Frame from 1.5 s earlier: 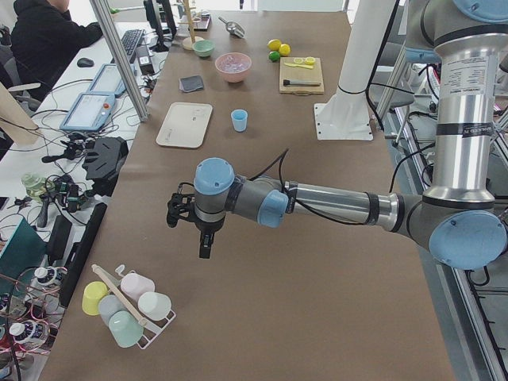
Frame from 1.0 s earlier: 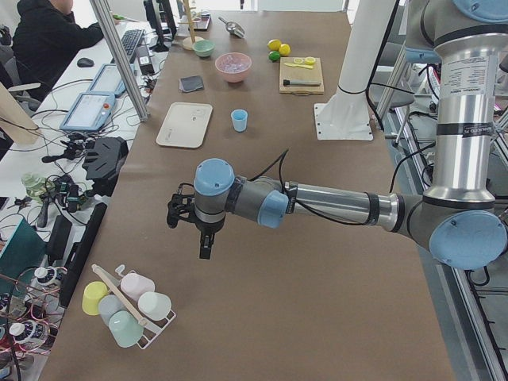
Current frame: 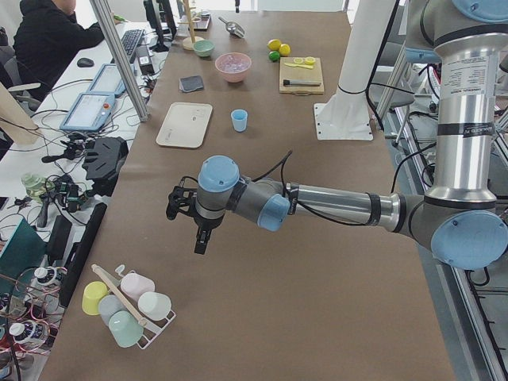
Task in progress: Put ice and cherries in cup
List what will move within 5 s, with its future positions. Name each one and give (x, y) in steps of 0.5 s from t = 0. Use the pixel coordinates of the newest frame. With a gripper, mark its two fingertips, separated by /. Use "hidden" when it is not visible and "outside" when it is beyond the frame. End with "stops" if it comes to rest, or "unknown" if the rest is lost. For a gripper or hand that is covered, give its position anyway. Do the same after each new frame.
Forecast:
robot's left gripper: (200, 250)/(207, 224) (200, 253)/(207, 226) (197, 256)/(204, 229) (196, 263)/(203, 237) (193, 271)/(201, 244) (189, 264)/(196, 237) stops
robot's right gripper: (235, 15)/(233, 9) (226, 30)/(222, 24) (229, 57)/(225, 50) (230, 68)/(227, 61) (231, 70)/(229, 62) (232, 72)/(230, 64) (233, 74)/(231, 66) (233, 76)/(231, 69) (234, 78)/(232, 72) stops

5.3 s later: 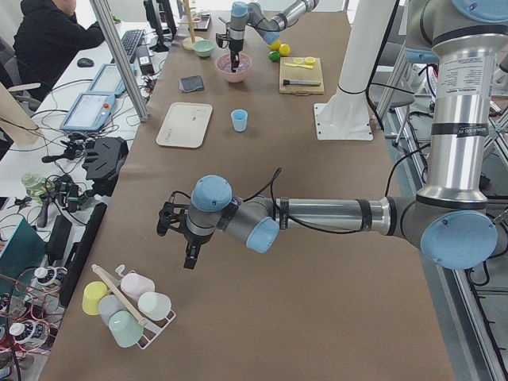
clear ice cube: (233, 70) (225, 69) (224, 87) (226, 104) (230, 114) (233, 116) hidden hidden hidden hidden hidden
robot's right gripper: (233, 74)/(232, 71) (225, 72)/(224, 70) (222, 85)/(221, 82) (226, 112)/(225, 109) (229, 117)/(229, 114) (233, 118)/(232, 114) (234, 118)/(232, 112) (223, 98)/(220, 87) (223, 70)/(215, 62) (230, 67)/(221, 60) (232, 68)/(225, 61)

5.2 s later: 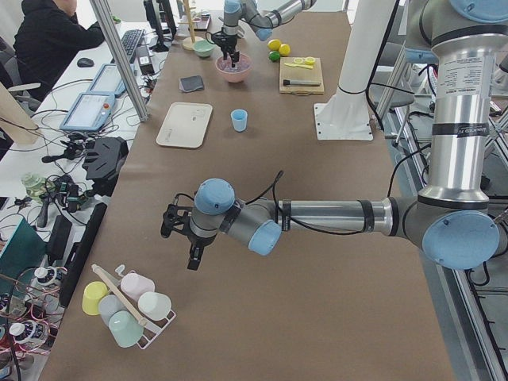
clear ice cube: (234, 66) (234, 66) (234, 66) (234, 66) (234, 66) (228, 75) (222, 87) (220, 99) (230, 110) hidden hidden
robot's right gripper: (232, 68)/(225, 61) (234, 68)/(228, 61) (236, 71)/(230, 64) (235, 71)/(231, 66) (233, 69)/(231, 66) (230, 61)/(228, 59) (216, 86)/(215, 83) (223, 107)/(222, 103) (230, 113)/(229, 110) (234, 114)/(233, 110) (233, 112)/(229, 100)

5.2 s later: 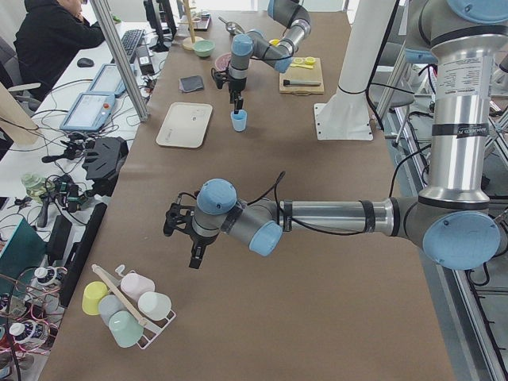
robot's right gripper: (227, 103)/(223, 93) (220, 71)/(214, 63) (225, 69)/(217, 59) (235, 69)/(226, 60) (238, 74)/(229, 64) (232, 67)/(223, 58) (229, 66)/(222, 59) (232, 70)/(224, 63) (232, 71)/(225, 64) (231, 71)/(227, 67) (232, 72)/(228, 68)

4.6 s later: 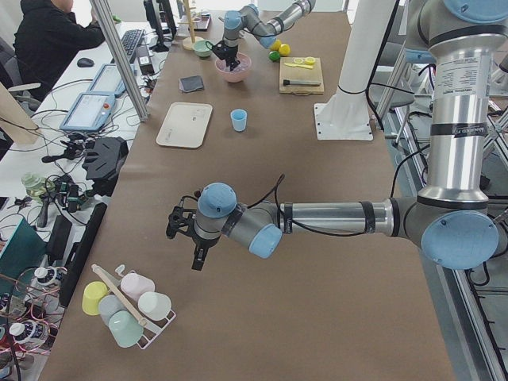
clear ice cube: (231, 69) (231, 69) (231, 69) (231, 69) (231, 69) (230, 64) (227, 74) (230, 89) (234, 104) (237, 113) hidden
robot's left gripper: (197, 264)/(204, 238) (197, 265)/(205, 239) (200, 267)/(207, 241) (201, 268)/(208, 242) (201, 269)/(208, 243) (202, 269)/(209, 242) (201, 266)/(208, 240) (198, 256)/(207, 232) (196, 249)/(205, 225) (194, 239)/(205, 216) (190, 199)/(200, 180)
robot's right gripper: (231, 71)/(228, 68) (232, 72)/(227, 67) (234, 74)/(227, 66) (233, 73)/(229, 68) (232, 71)/(229, 69) (231, 63)/(229, 60) (227, 80)/(225, 77) (232, 105)/(230, 102) (237, 114)/(235, 111) (237, 115)/(233, 108) (219, 94)/(215, 84)

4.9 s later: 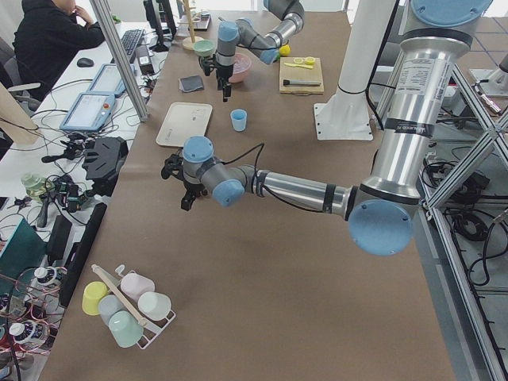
pair of dark cherries: (201, 193) (201, 193) (201, 193) (201, 193) (201, 193) (200, 194) (199, 195) (197, 194) (195, 190) (206, 153) (219, 120)
robot's left gripper: (189, 208)/(200, 188) (198, 189)/(207, 173) (201, 190)/(210, 174) (199, 201)/(207, 185) (199, 205)/(206, 189) (197, 207)/(204, 192) (197, 205)/(203, 191) (199, 199)/(201, 195) (198, 189)/(199, 185) (201, 151)/(203, 147) (229, 114)/(229, 112)
robot's right gripper: (225, 103)/(220, 92) (209, 55)/(204, 48) (218, 17)/(211, 12) (233, 13)/(225, 8) (237, 13)/(231, 7) (236, 12)/(233, 5) stops

